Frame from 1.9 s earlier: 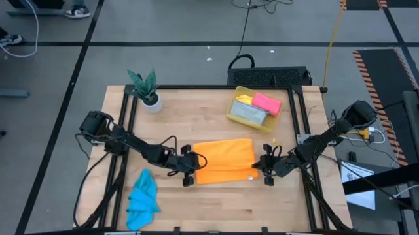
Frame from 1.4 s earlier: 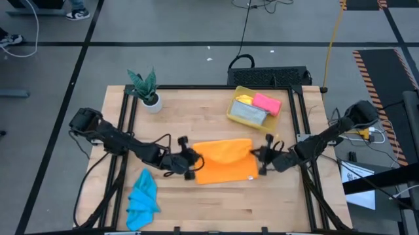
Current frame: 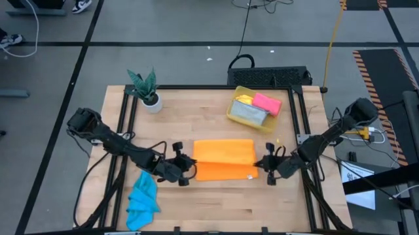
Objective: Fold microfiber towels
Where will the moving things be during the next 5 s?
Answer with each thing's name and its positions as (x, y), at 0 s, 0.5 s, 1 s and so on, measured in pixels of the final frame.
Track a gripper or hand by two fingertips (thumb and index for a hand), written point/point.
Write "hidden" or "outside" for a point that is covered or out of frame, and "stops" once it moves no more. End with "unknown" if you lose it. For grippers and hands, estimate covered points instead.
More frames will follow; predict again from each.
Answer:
orange microfiber towel: (225, 160) (225, 159) (225, 155) (225, 151) (225, 150) (225, 153) (225, 157) (226, 160) (227, 162) stops
robot's left gripper: (197, 161)/(197, 161) (201, 148)/(201, 149) (197, 125)/(197, 125) (196, 119)/(196, 119) (200, 114)/(200, 115) (197, 124)/(197, 124) (199, 149)/(199, 149) (202, 169)/(202, 169) (201, 172)/(201, 173) (200, 175)/(200, 175) (199, 176)/(199, 176)
robot's right gripper: (253, 164)/(253, 164) (254, 136)/(254, 136) (255, 119)/(255, 119) (253, 127)/(253, 127) (256, 127)/(256, 127) (251, 134)/(251, 134) (250, 154)/(250, 154) (254, 170)/(254, 170) (255, 176)/(255, 176) (256, 178)/(256, 177) (257, 180)/(256, 179)

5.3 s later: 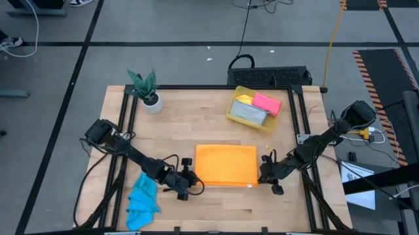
orange microfiber towel: (227, 165) (226, 166) (225, 167) (226, 176) (229, 179) (230, 180) (231, 176) (232, 173) (231, 168) (223, 161) (221, 159)
robot's left gripper: (198, 179)/(198, 180) (200, 180)/(199, 185) (203, 171)/(203, 178) (201, 186)/(200, 191) (202, 187)/(201, 191) (204, 179)/(204, 183) (201, 154)/(201, 157) (204, 156)/(205, 159) (201, 155)/(202, 159) (198, 145)/(199, 149) (197, 176)/(197, 180)
robot's right gripper: (258, 183)/(258, 181) (259, 191)/(256, 186) (251, 174)/(251, 172) (252, 177)/(252, 177) (258, 188)/(257, 186) (255, 179)/(254, 171) (253, 161)/(253, 156) (252, 157)/(253, 152) (252, 157)/(253, 152) (251, 160)/(251, 155) (251, 180)/(249, 175)

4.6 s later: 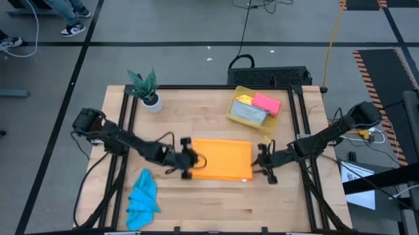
robot's left gripper: (200, 153)/(200, 157) (197, 175)/(197, 179) (197, 172)/(196, 176) (197, 176)/(196, 181) (196, 173)/(195, 182) (198, 174)/(197, 179) (195, 170)/(194, 175) (196, 173)/(195, 181) (195, 170)/(195, 177) (195, 172)/(194, 173) (197, 161)/(197, 161)
robot's right gripper: (252, 171)/(251, 165) (250, 181)/(248, 176) (249, 178)/(248, 176) (249, 181)/(247, 174) (249, 179)/(248, 175) (249, 180)/(248, 176) (249, 180)/(248, 176) (249, 180)/(248, 176) (249, 180)/(248, 176) (249, 180)/(248, 176) (248, 179)/(247, 173)

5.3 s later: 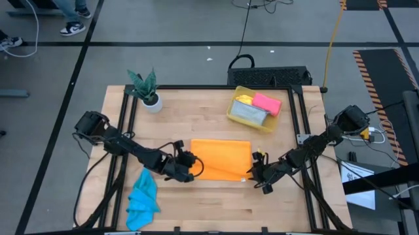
robot's left gripper: (197, 157)/(197, 157) (197, 157)/(197, 157) (197, 162)/(197, 163) (195, 172)/(195, 172) (194, 176)/(194, 177) (191, 170)/(191, 177) (195, 159)/(196, 165) (194, 172)/(193, 179) (194, 178)/(193, 185) (196, 178)/(195, 179) (196, 165)/(196, 165)
robot's right gripper: (248, 178)/(247, 173) (247, 168)/(247, 168) (248, 167)/(248, 166) (251, 176)/(251, 176) (251, 179)/(250, 177) (252, 188)/(250, 182) (244, 171)/(244, 169) (245, 164)/(245, 164) (249, 177)/(247, 173) (253, 184)/(251, 179) (249, 182)/(247, 177)

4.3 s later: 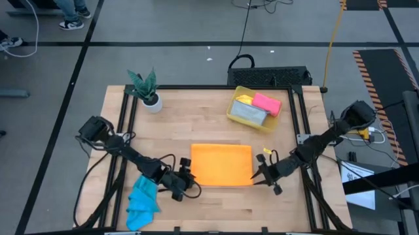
orange microfiber towel: (221, 164) (221, 164) (221, 163) (221, 162) (221, 150) (221, 146) (221, 153) (220, 157) stops
robot's left gripper: (196, 177)/(194, 183) (197, 167)/(197, 167) (196, 165)/(196, 165) (197, 156)/(197, 156) (191, 114)/(191, 114) (196, 117)/(196, 117) (195, 151)/(195, 152) (195, 161)/(195, 161) (192, 166)/(192, 166) (192, 166)/(192, 167) (187, 166)/(186, 173)
robot's right gripper: (253, 184)/(251, 179) (249, 185)/(247, 180) (248, 181)/(247, 177) (244, 164)/(244, 164) (250, 120)/(250, 120) (248, 126)/(248, 126) (247, 160)/(247, 160) (245, 169)/(245, 169) (246, 174)/(246, 174) (247, 176)/(247, 175) (250, 187)/(247, 181)

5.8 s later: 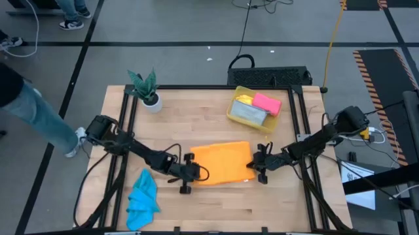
orange microfiber towel: (222, 163) (226, 168) (227, 172) (227, 174) (230, 173) (230, 173) (230, 172) (229, 171) (228, 170) (227, 169) (224, 169)
human hand: outside outside (9, 38)/(10, 44) (4, 27)/(4, 32) (2, 23)/(2, 27) (57, 30)/(56, 36) (110, 22)/(107, 28) (163, 15)/(160, 21) (216, 8)/(213, 13) (268, 9)/(265, 13) (320, 15)/(316, 19)
robot's left gripper: (198, 175)/(198, 176) (209, 193)/(208, 194) (207, 165)/(207, 166) (204, 185)/(204, 186) (217, 171)/(217, 171) (225, 145)/(225, 145) (226, 141)/(226, 141) (216, 142)/(216, 142) (214, 145)/(215, 145) (207, 142)/(207, 142) (211, 154)/(211, 154)
robot's right gripper: (247, 166)/(247, 166) (251, 161)/(251, 161) (251, 170)/(251, 170) (249, 157)/(249, 157) (250, 161)/(250, 161) (246, 173)/(246, 173) (244, 173)/(244, 173) (242, 166)/(242, 166) (240, 146)/(240, 146) (241, 145)/(241, 145) (237, 170)/(237, 170)

